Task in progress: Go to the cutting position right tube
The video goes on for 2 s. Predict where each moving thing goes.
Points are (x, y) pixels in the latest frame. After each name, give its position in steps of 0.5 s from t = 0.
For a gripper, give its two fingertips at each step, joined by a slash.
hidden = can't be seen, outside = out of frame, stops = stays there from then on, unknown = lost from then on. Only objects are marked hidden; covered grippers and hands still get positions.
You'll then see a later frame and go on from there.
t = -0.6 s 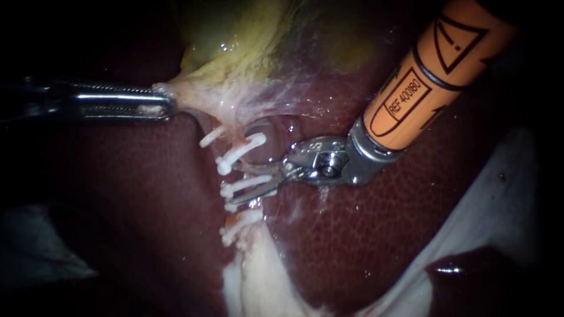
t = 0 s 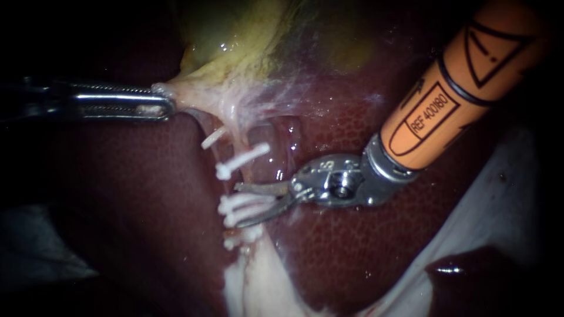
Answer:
right gripper: (235, 187)/(236, 226) (261, 178)/(264, 219) (256, 165)/(260, 203) (235, 171)/(241, 209) (210, 181)/(219, 221)

